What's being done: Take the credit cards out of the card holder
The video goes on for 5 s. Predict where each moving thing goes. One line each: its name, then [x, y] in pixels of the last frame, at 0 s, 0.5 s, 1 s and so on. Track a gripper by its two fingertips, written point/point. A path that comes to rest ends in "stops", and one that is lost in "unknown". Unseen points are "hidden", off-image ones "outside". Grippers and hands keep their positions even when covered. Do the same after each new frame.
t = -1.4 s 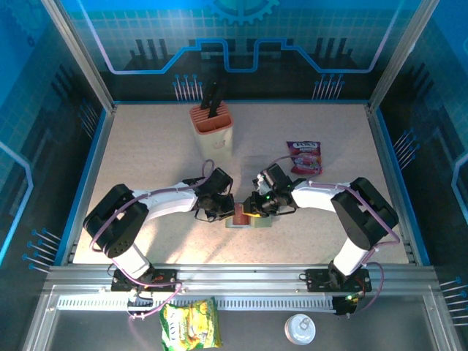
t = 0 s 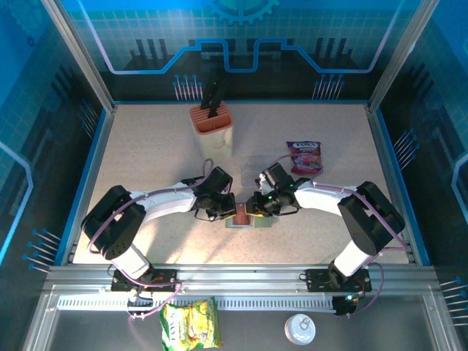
red credit card: [241, 214] [241, 214] [241, 214] [241, 214] [243, 214] [244, 214] [244, 214] [244, 214] [245, 213] [249, 211] [258, 196]
robot's right gripper: [247, 212]/[252, 213] [246, 213]/[250, 214] [245, 213]/[249, 214] [244, 213]/[248, 214] [246, 213]/[250, 214] [249, 210]/[254, 211] [252, 211]/[257, 213] [249, 212]/[253, 214] [247, 212]/[250, 213] [254, 209]/[254, 210] [261, 198]/[261, 198]

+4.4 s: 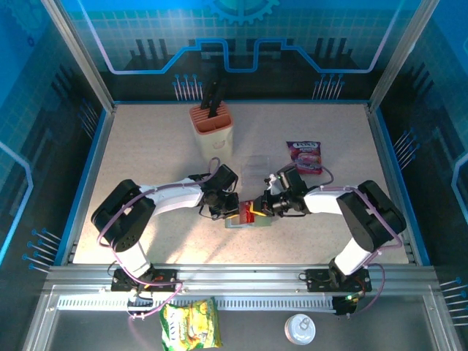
red credit card: [247, 212] [256, 200] [262, 177] [261, 166] [259, 170] [256, 179] [253, 184] stops
robot's left gripper: [235, 215]/[235, 215] [235, 214]/[235, 214] [230, 207]/[232, 206] [221, 208]/[223, 207] [220, 207]/[222, 207] [219, 207]/[221, 206] [218, 207]/[220, 207] [218, 208]/[220, 207] [221, 210]/[222, 209] [223, 213]/[224, 212] [226, 215]/[226, 215]
robot's right gripper: [252, 210]/[252, 210] [260, 202]/[260, 202] [266, 172]/[266, 172] [261, 160]/[261, 160] [259, 167]/[259, 167] [257, 176]/[257, 176] [252, 182]/[252, 182] [251, 179]/[252, 175] [252, 185]/[252, 185] [255, 193]/[255, 193] [253, 189]/[253, 188]

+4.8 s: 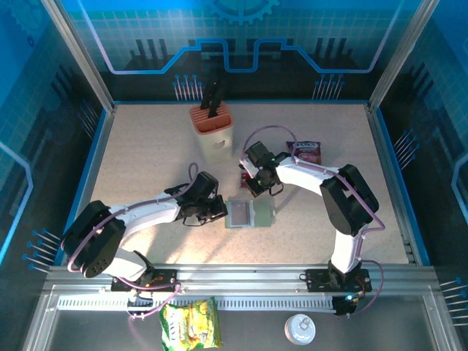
robot's left gripper: [224, 214]/[225, 214] [226, 216]/[226, 216] [225, 219]/[225, 219] [225, 219]/[225, 219] [225, 219]/[225, 219] [225, 219]/[225, 219] [227, 216]/[227, 216] [231, 212]/[234, 210] [232, 214]/[235, 212] stops
robot's right gripper: [254, 188]/[254, 188] [246, 198]/[248, 197] [237, 211]/[244, 211] [235, 210]/[242, 211] [237, 213]/[244, 213] [240, 212]/[247, 213] [242, 213]/[249, 213] stops

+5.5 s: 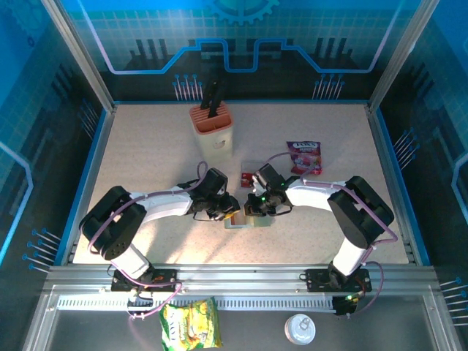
robot's left gripper: [233, 213]/[238, 210] [232, 212]/[237, 208] [236, 212]/[241, 208] [243, 207]/[248, 204] [256, 209]/[262, 206] [254, 208]/[259, 205] [233, 214]/[234, 213] [230, 214]/[230, 214] stops
robot's right gripper: [247, 214]/[247, 214] [248, 214]/[249, 214] [248, 214]/[248, 214] [252, 206]/[255, 207] [268, 198]/[272, 199] [266, 201]/[271, 202] [250, 209]/[254, 210] [245, 211]/[250, 212] [243, 211]/[248, 212] stops

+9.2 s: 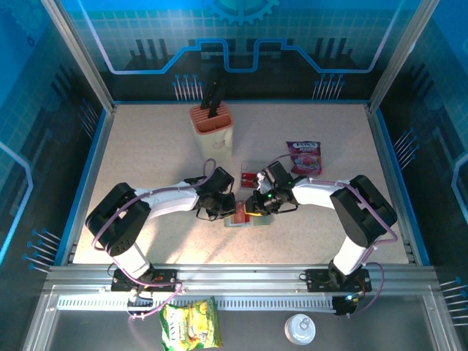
red credit card: [242, 212] [245, 211] [249, 210] [252, 210] [253, 209] [251, 208] [250, 207] [252, 200] [252, 189] [253, 177] [254, 170]
robot's left gripper: [232, 214]/[232, 214] [232, 214]/[232, 214] [232, 214]/[232, 214] [232, 214]/[232, 214] [232, 214]/[232, 214] [232, 214]/[232, 214] [232, 214]/[232, 214] [231, 205]/[233, 204] [219, 198]/[225, 196] [209, 199]/[216, 197] [205, 197]/[212, 194]
robot's right gripper: [246, 212]/[249, 213] [248, 213]/[249, 214] [255, 212]/[256, 212] [258, 211]/[259, 211] [258, 209]/[260, 209] [254, 206]/[256, 207] [255, 206]/[255, 206] [257, 201]/[257, 201] [260, 193]/[260, 193] [258, 176]/[258, 176] [258, 167]/[258, 167]

